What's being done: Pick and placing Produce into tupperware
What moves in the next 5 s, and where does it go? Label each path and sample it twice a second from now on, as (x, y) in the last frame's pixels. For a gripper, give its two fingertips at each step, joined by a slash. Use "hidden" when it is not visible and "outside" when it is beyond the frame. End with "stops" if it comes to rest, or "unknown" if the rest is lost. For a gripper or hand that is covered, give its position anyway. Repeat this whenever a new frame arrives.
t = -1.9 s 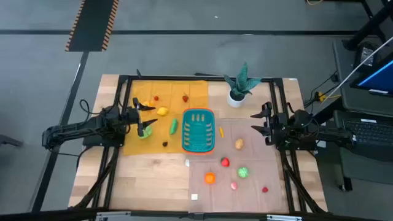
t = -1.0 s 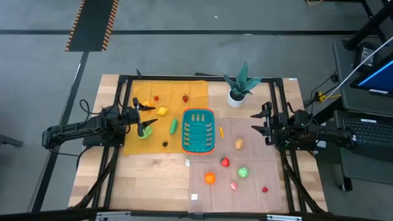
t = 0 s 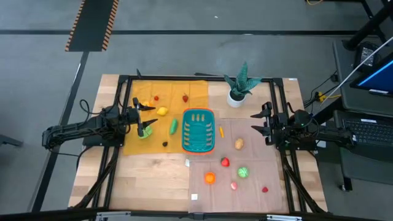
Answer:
robot's left gripper: (156, 109)/(158, 119) (156, 109)/(158, 119) (156, 109)/(158, 119) (156, 109)/(158, 119) (156, 109)/(158, 119) (156, 109)/(158, 119) (156, 107)/(158, 117) (157, 104)/(159, 114) (165, 103)/(166, 114) (164, 106)/(165, 117) (162, 101)/(165, 111)
robot's right gripper: (252, 126)/(251, 117) (252, 126)/(251, 117) (252, 126)/(251, 117) (252, 126)/(251, 117) (252, 126)/(251, 117) (252, 126)/(251, 117) (249, 123)/(249, 115) (243, 118)/(244, 109) (232, 117)/(233, 107) (227, 123)/(227, 114) (233, 131)/(232, 122)

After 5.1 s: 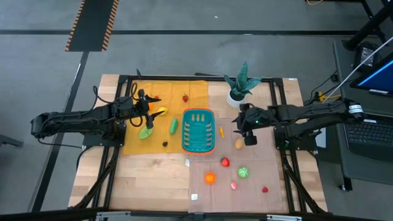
robot's right gripper: (234, 132)/(232, 123) (239, 140)/(237, 131) (243, 146)/(240, 138) (239, 148)/(236, 140) (238, 151)/(235, 143) (239, 148)/(236, 140) (238, 149)/(235, 140) (236, 150)/(232, 140) stops

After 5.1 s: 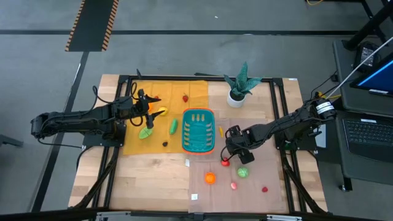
tan potato: hidden hidden hidden hidden hidden (232, 123) (230, 125) (230, 122) (222, 118) (209, 114) (198, 116)
robot's right gripper: (236, 152)/(232, 142) (236, 152)/(232, 141) (235, 148)/(232, 141) (233, 148)/(231, 141) (236, 138)/(236, 130) (232, 128)/(233, 120) (228, 129)/(229, 122) (228, 126)/(230, 118) (220, 122)/(222, 114) (207, 118)/(208, 111) (197, 119)/(197, 112)

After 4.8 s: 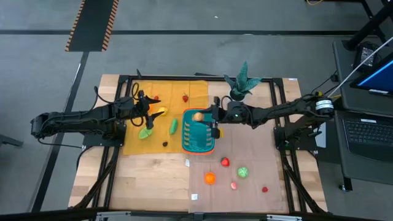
tan potato: (198, 117) (198, 115) (198, 119) (198, 123) (197, 126) (197, 129) (196, 129) (194, 126) (192, 124) stops
robot's right gripper: (198, 120)/(198, 113) (199, 120)/(199, 112) (203, 120)/(202, 113) (199, 126)/(198, 119) (197, 135)/(196, 128) (197, 135)/(196, 128) (197, 135)/(195, 127) (198, 130)/(197, 122) (209, 126)/(209, 118) (219, 126)/(221, 119) (222, 128)/(226, 122)

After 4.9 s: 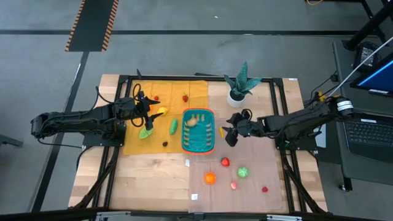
small yellow corn: (221, 131) (221, 131) (221, 131) (221, 131) (221, 131) (220, 131) (220, 131) (219, 132) (219, 131) (222, 126) (229, 120)
robot's right gripper: (223, 128)/(226, 122) (222, 129)/(226, 124) (220, 131)/(224, 127) (220, 135)/(223, 131) (219, 136)/(222, 132) (219, 137)/(222, 132) (219, 136)/(221, 133) (220, 135)/(221, 134) (220, 135)/(220, 134) (226, 126)/(226, 126) (231, 123)/(231, 123)

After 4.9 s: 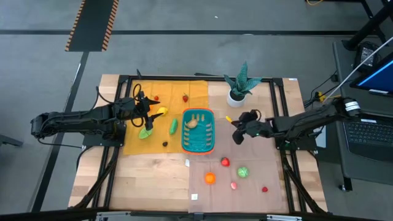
small yellow corn: (230, 120) (228, 123) (225, 126) (212, 125) (204, 126) (202, 129) (200, 132) (199, 135) (198, 138) (195, 138) (196, 140)
robot's left gripper: (160, 103)/(163, 113) (160, 103)/(163, 113) (160, 103)/(163, 113) (160, 103)/(163, 113) (160, 104)/(163, 114) (160, 104)/(163, 114) (160, 104)/(163, 114) (162, 113)/(163, 123) stops
robot's right gripper: (232, 123)/(232, 123) (228, 128)/(228, 128) (227, 127)/(227, 127) (211, 125)/(211, 125) (208, 127)/(208, 127) (206, 131)/(206, 131) (204, 134)/(204, 134) (202, 137)/(202, 137) (202, 138)/(202, 138) (199, 138)/(199, 137) (200, 136)/(199, 131)

